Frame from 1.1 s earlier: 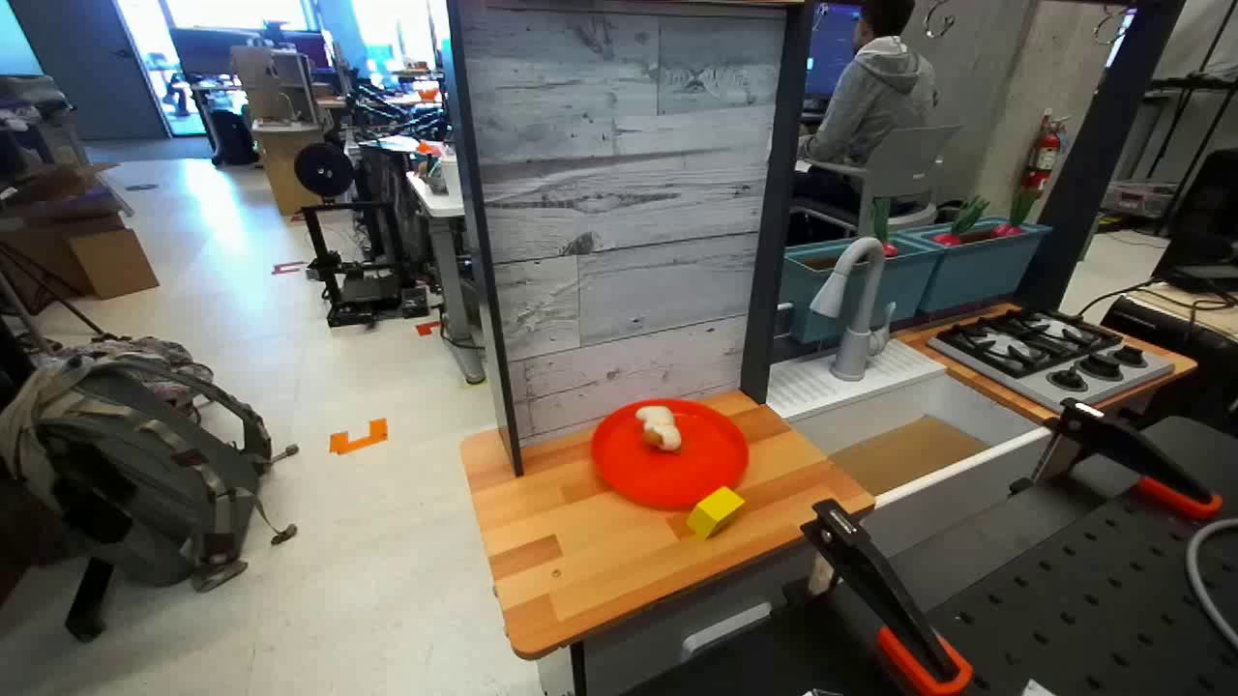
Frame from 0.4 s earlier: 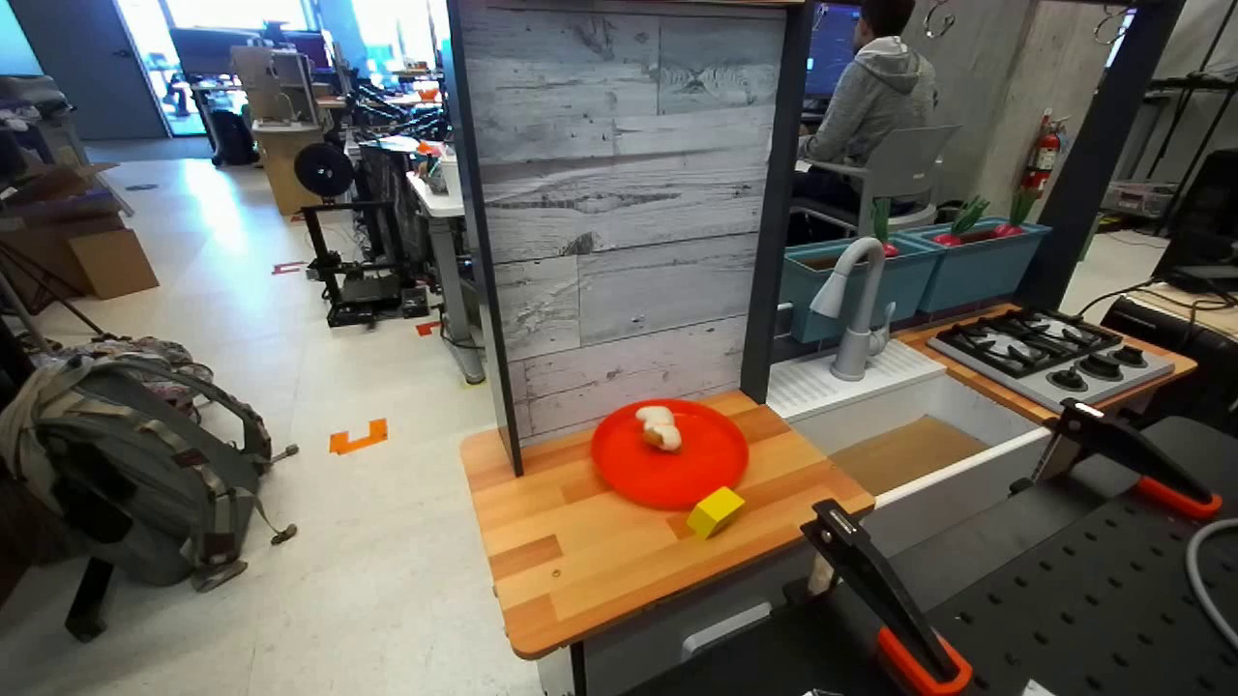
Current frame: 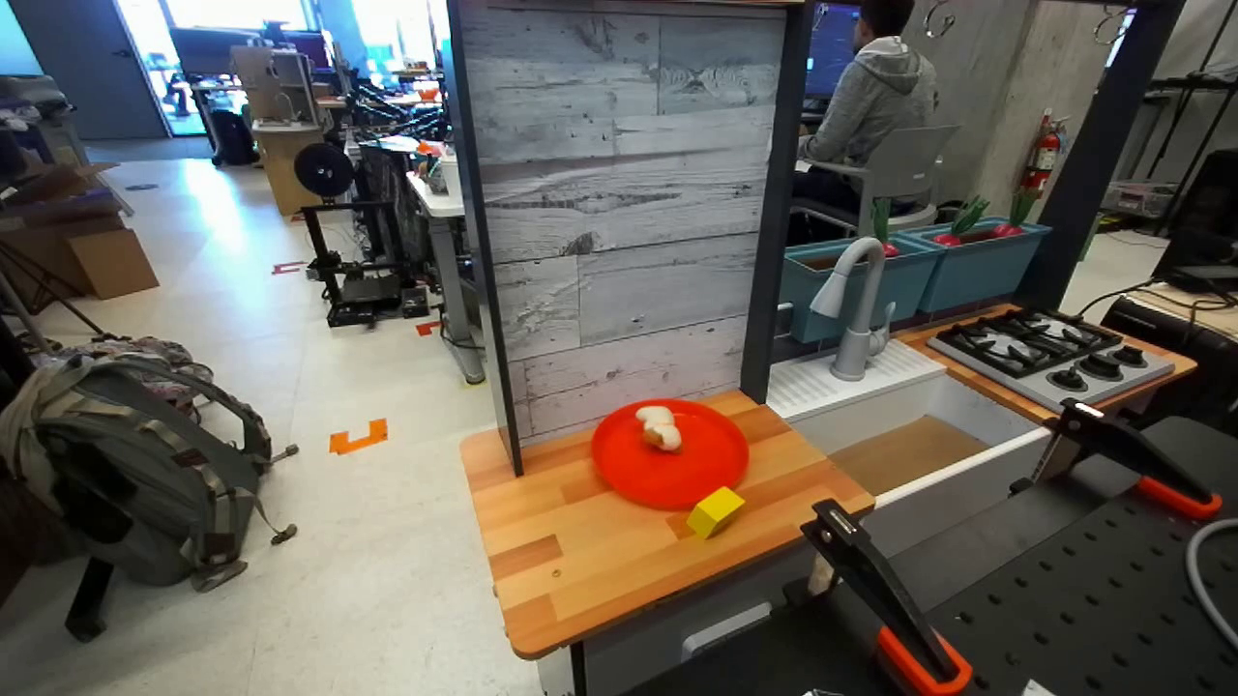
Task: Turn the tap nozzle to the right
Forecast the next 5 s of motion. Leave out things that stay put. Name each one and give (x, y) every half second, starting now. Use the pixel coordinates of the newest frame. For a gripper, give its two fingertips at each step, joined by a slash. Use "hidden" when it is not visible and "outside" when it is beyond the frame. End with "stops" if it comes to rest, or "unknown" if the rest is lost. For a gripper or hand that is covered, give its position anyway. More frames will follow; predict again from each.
gripper: outside (1035, 59)/(910, 41) (959, 143)/(865, 125) (941, 190)/(863, 172) (929, 218)/(854, 200) (927, 228)/(854, 210) (910, 273)/(840, 254) (873, 292)/(836, 280) (856, 288)/(840, 282) (872, 290)/(854, 286) (911, 292)/(892, 291)

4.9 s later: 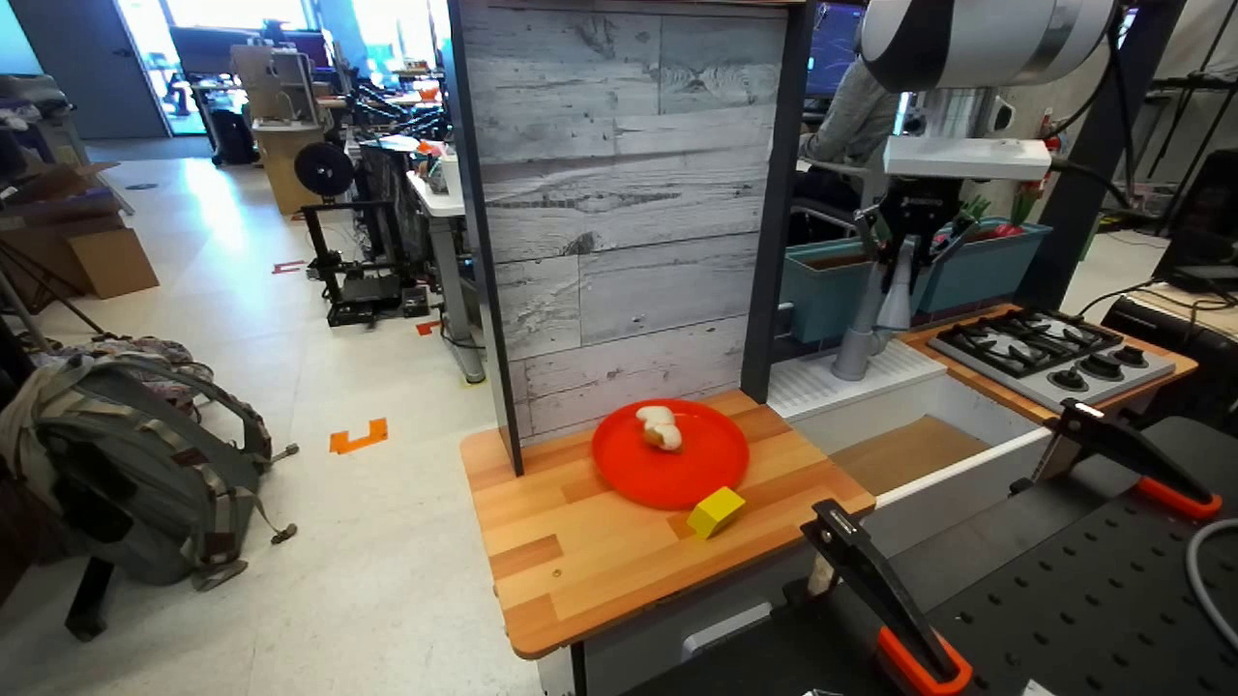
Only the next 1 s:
gripper: (908, 292)/(889, 291) (932, 290)/(906, 292) (970, 286)/(904, 293)

